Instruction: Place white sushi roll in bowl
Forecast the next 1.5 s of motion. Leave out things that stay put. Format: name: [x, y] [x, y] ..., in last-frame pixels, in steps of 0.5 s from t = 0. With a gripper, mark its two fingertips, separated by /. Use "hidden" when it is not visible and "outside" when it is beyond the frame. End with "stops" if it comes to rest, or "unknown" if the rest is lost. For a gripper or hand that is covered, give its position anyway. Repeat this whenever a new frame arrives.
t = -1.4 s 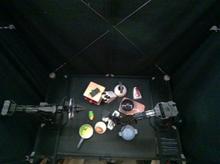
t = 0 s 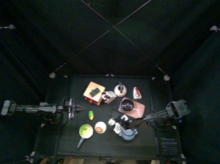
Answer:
white sushi roll: [112, 122] [118, 125] [125, 129] [127, 130]
robot's right gripper: [112, 127]/[115, 122] [118, 131]/[122, 126] [125, 134]/[129, 130] [126, 134]/[130, 129]

